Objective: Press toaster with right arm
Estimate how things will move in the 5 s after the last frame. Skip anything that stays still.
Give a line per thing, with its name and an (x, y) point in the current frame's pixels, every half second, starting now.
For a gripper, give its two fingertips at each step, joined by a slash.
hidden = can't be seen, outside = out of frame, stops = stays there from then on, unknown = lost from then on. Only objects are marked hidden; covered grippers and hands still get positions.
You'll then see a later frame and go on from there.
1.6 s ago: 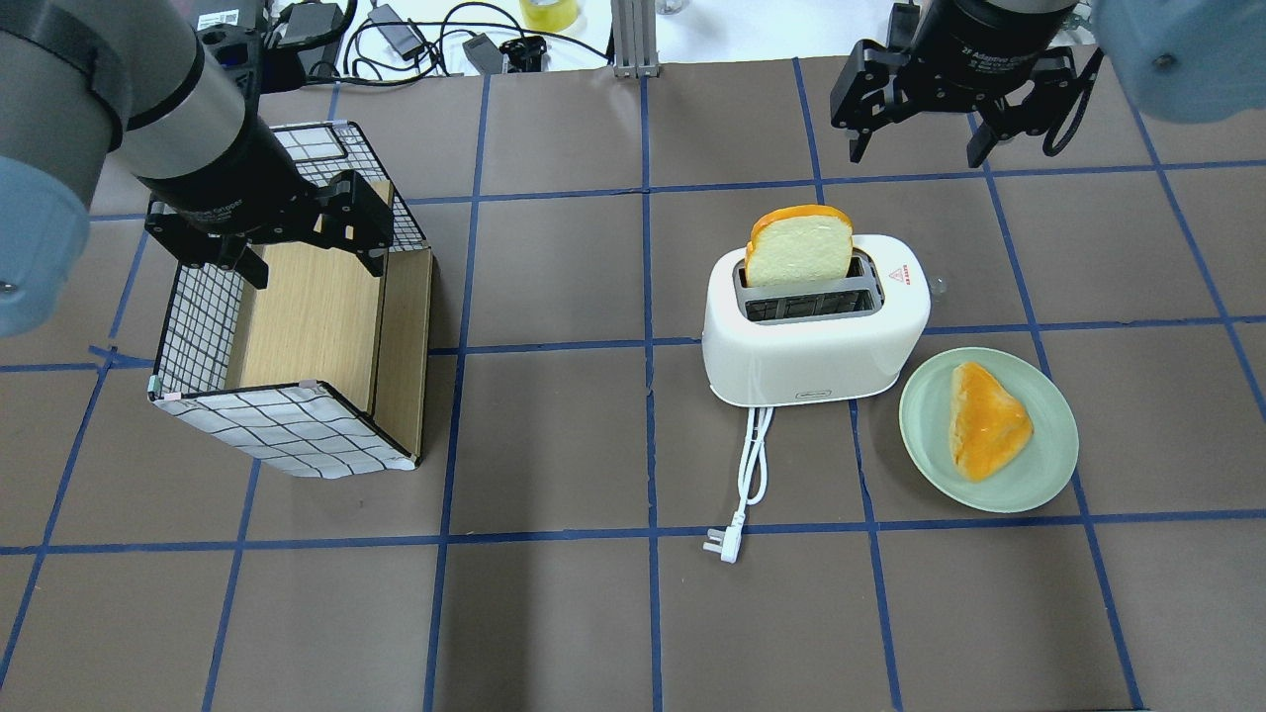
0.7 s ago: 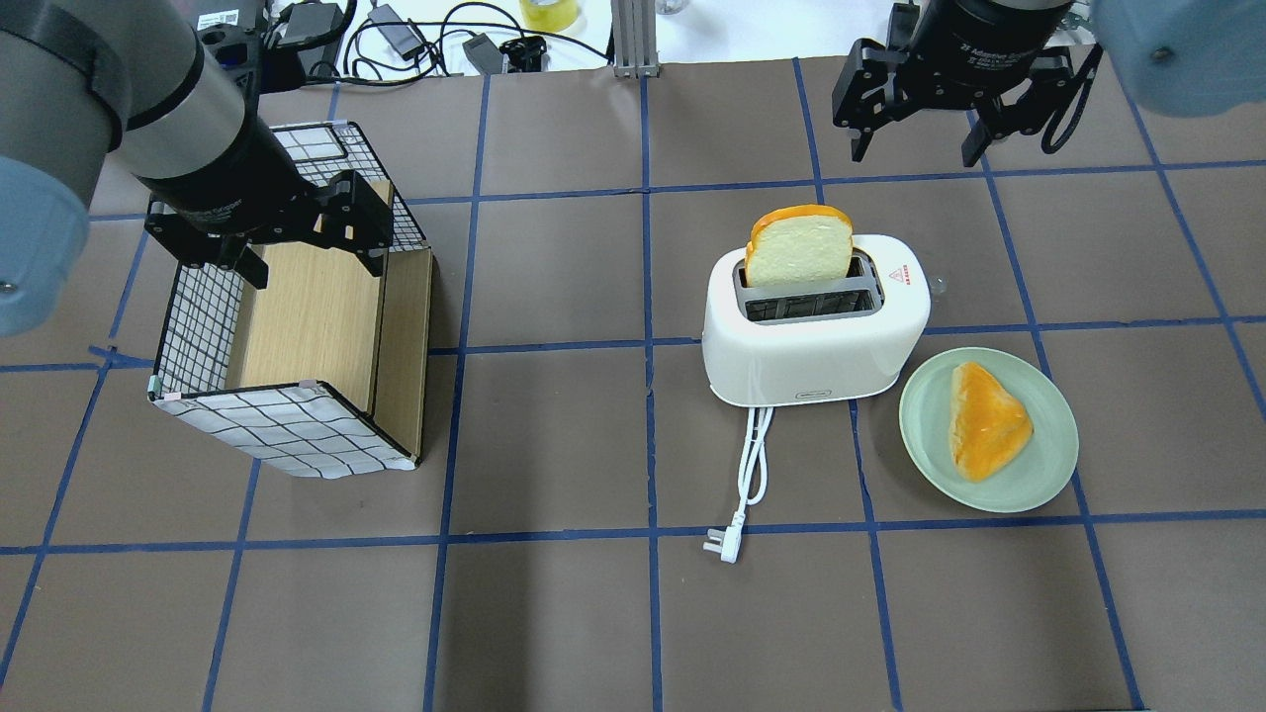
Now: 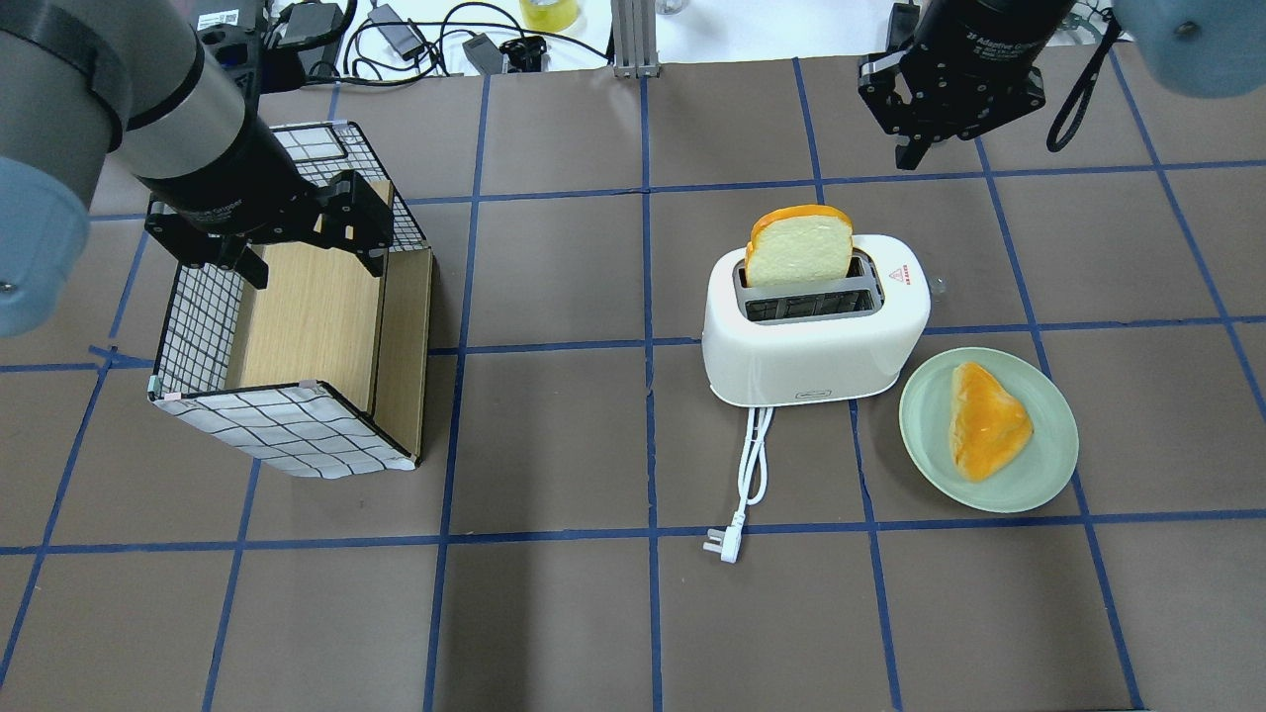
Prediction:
robot's right gripper: (905, 160)/(907, 161) (993, 144)/(993, 144) (1003, 176)/(1003, 176) (960, 226)/(960, 226) (942, 249)/(942, 249) (935, 272)/(935, 272) (935, 275)/(935, 275) (932, 282)/(933, 282) (931, 283)/(931, 283) (927, 284)/(927, 284) (921, 296)/(921, 296)

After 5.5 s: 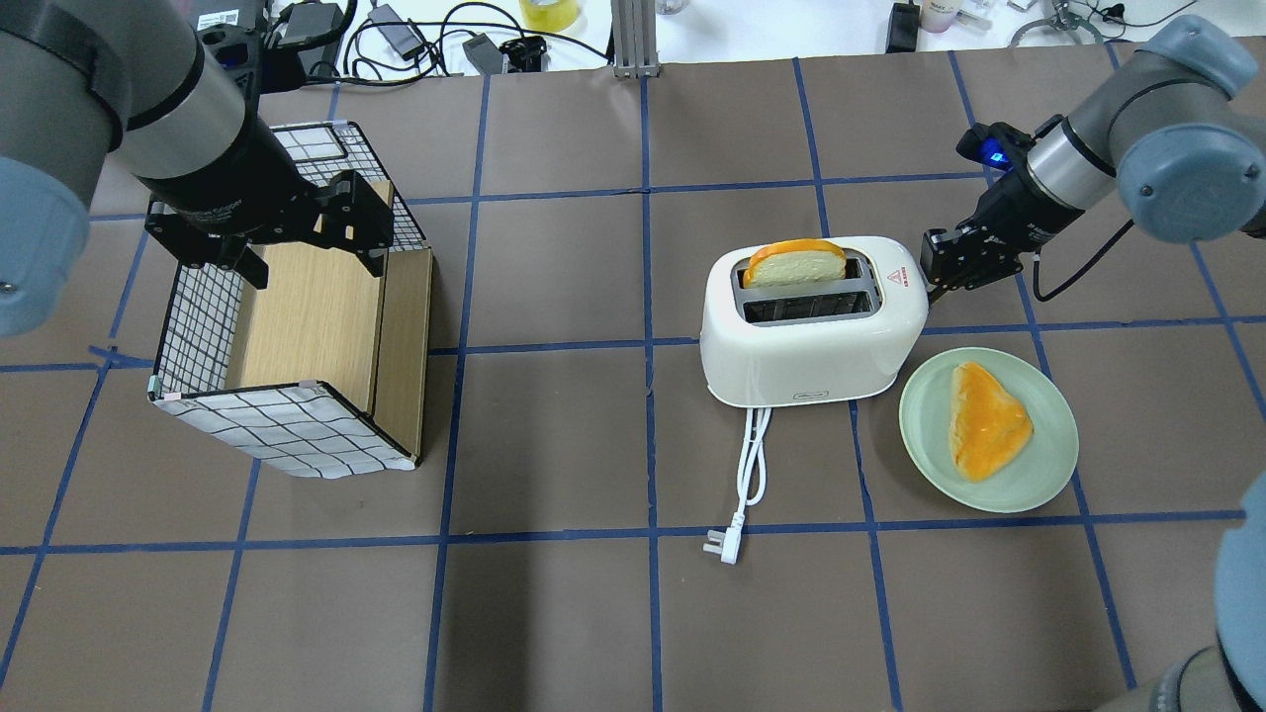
slice of white bread: (795, 283) (796, 267) stops
robot's right gripper: (918, 300)/(918, 300) (928, 287)/(928, 288) (953, 262)/(953, 262) (995, 234)/(995, 234) (977, 222)/(978, 222) (944, 215)/(944, 215) (928, 203)/(928, 203) (902, 190)/(915, 190) (865, 180)/(951, 180) (856, 173)/(964, 173) (853, 168)/(961, 169)

